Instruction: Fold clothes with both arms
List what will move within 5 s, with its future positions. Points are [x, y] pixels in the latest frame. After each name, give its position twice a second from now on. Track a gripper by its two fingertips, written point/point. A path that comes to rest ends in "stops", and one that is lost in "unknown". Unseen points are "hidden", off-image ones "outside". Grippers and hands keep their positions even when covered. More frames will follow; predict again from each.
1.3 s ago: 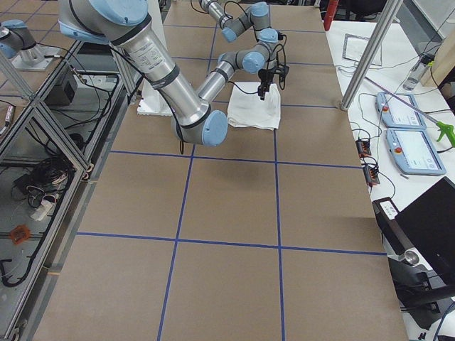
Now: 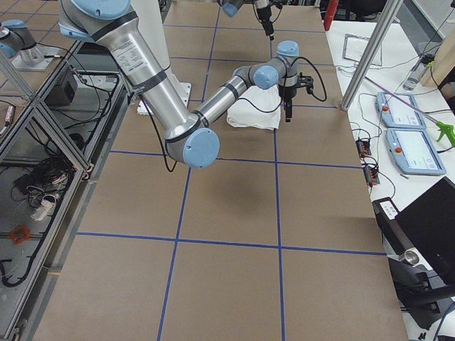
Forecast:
robot's left gripper: [274, 22]/[275, 28] outside/[278, 6] outside outside outside outside outside outside outside stops
robot's right gripper: [293, 123]/[296, 137] [286, 158]/[293, 176] [268, 194]/[276, 216] [252, 208]/[259, 232] [250, 214]/[256, 238] [242, 228]/[244, 254] [238, 228]/[239, 254] [243, 225]/[245, 251] [245, 221]/[246, 247] [244, 222]/[244, 248] [242, 224]/[242, 250]

